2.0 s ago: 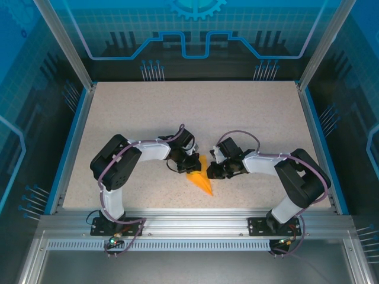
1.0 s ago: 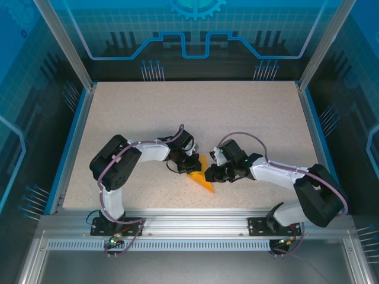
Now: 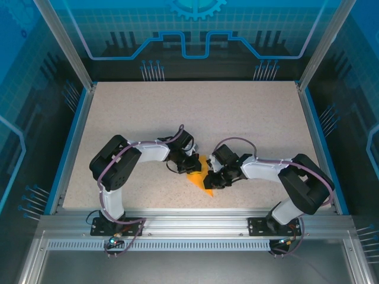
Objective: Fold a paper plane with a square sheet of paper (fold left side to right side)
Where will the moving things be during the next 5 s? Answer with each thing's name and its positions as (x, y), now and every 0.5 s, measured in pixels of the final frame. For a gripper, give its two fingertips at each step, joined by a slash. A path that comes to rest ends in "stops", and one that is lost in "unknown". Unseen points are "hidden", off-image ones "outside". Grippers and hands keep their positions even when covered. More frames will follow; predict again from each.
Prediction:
robot's left gripper: (200, 173)/(200, 172) (200, 173)/(200, 172) (200, 173)/(201, 173) (200, 173)/(201, 173) (200, 173)/(201, 173) (200, 173)/(201, 173) (199, 173)/(201, 173) (202, 173)/(203, 172) (207, 182)/(207, 182) (207, 183)/(208, 183) (205, 181)/(205, 180)
robot's right gripper: (205, 188)/(207, 188) (207, 190)/(209, 190) (209, 192)/(211, 192) (215, 199)/(217, 199) (211, 190)/(212, 190) (209, 189)/(210, 189) (211, 190)/(211, 190) stops

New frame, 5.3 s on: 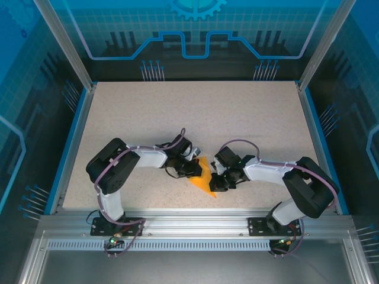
orange folded paper: (201, 175) (200, 174) (200, 173) (200, 173) (201, 174) (201, 174) (202, 174) (203, 175) (204, 175) (208, 156) (210, 150)
robot's left gripper: (201, 176)/(201, 176) (198, 171)/(198, 171) (194, 163)/(195, 163) (189, 156)/(189, 156) (176, 147)/(183, 144) (181, 163)/(189, 160) (188, 169)/(196, 165) (195, 167)/(202, 163) (203, 162)/(204, 162) (207, 144)/(207, 144) (206, 133)/(206, 133)
robot's right gripper: (212, 190)/(212, 190) (212, 190)/(212, 190) (212, 189)/(212, 189) (212, 189)/(212, 189) (210, 182)/(216, 181) (209, 174)/(219, 172) (208, 168)/(209, 168) (210, 169)/(211, 169) (212, 167)/(218, 167) (221, 162)/(232, 164) (219, 168)/(224, 171)

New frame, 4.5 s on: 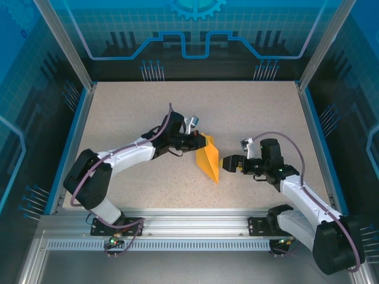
orange folded paper: (208, 156) (210, 150) (211, 145) (212, 145) (214, 146) (215, 145) (215, 145) (213, 154) (212, 160) stops
robot's left gripper: (207, 144)/(207, 144) (206, 133)/(206, 133) (210, 130)/(210, 130) (210, 132)/(210, 132) (208, 134)/(210, 133) (185, 136)/(195, 135) (153, 140)/(168, 138) (145, 141)/(161, 139) (146, 143)/(163, 139) (170, 150)/(182, 142) (195, 157)/(206, 151)
robot's right gripper: (221, 163)/(232, 164) (219, 168)/(224, 171) (217, 165)/(220, 169) (217, 159)/(218, 160) (219, 160)/(219, 160) (222, 160)/(223, 160) (225, 156)/(225, 156) (220, 159)/(221, 158) (212, 176)/(218, 167) (217, 174)/(234, 164) (225, 168)/(244, 165)

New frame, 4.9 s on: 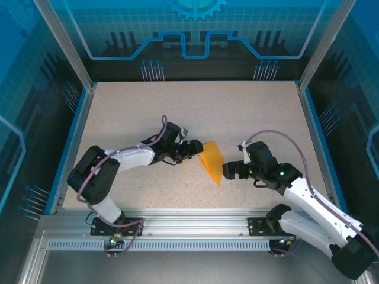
orange folded paper: (212, 161) (212, 162) (210, 163) (208, 167) (207, 171) (207, 171) (208, 169) (209, 168) stops
robot's left gripper: (191, 157)/(202, 151) (201, 157)/(210, 152) (204, 155)/(205, 155) (200, 163)/(200, 163) (201, 162)/(202, 162) (201, 162)/(202, 162) (200, 163)/(203, 163) (196, 160)/(205, 164) (205, 179)/(216, 189) (202, 176)/(212, 184) (201, 177)/(208, 184)
robot's right gripper: (226, 168)/(245, 164) (220, 167)/(238, 165) (219, 165)/(236, 163) (217, 157)/(228, 156) (212, 159)/(219, 158) (212, 160)/(216, 159) (215, 161)/(215, 161) (218, 160)/(218, 160) stops

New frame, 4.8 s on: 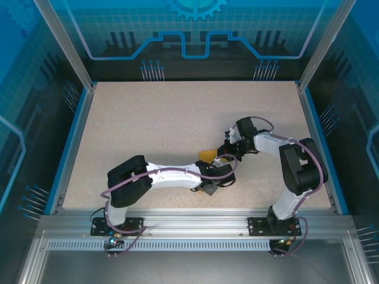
orange folded paper: (210, 167) (211, 168) (211, 168) (210, 166) (207, 163) (206, 163) (203, 164) stops
robot's left gripper: (201, 177)/(209, 184) (202, 178)/(207, 182) (204, 179)/(206, 181) (204, 178)/(206, 180) (200, 174)/(203, 177) (202, 175)/(204, 177) (199, 175)/(199, 175) (199, 178)/(199, 178) (199, 177)/(199, 177) stops
robot's right gripper: (216, 158)/(216, 158) (216, 158)/(216, 158) (216, 158)/(216, 158) (221, 149)/(228, 152) (224, 156)/(232, 160) (223, 156)/(231, 161) (220, 157)/(228, 162) (214, 158)/(220, 161) (206, 162)/(213, 164) (202, 164)/(207, 166) (201, 164)/(206, 165)

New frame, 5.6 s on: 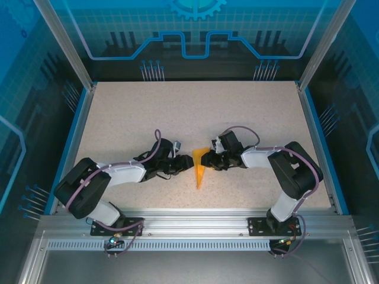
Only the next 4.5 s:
robot's left gripper: (188, 167)/(194, 164) (194, 165)/(199, 163) (197, 164)/(199, 164) (196, 164)/(197, 164) (195, 166)/(196, 166) (195, 167)/(195, 166) (195, 167)/(195, 167) (195, 167)/(196, 166) (195, 166)/(196, 166) (190, 162)/(194, 161)
robot's right gripper: (201, 164)/(206, 166) (201, 164)/(206, 166) (201, 164)/(206, 166) (200, 163)/(206, 165) (202, 162)/(207, 164) (197, 152)/(201, 154) (196, 155)/(200, 157) (197, 157)/(202, 158) stops

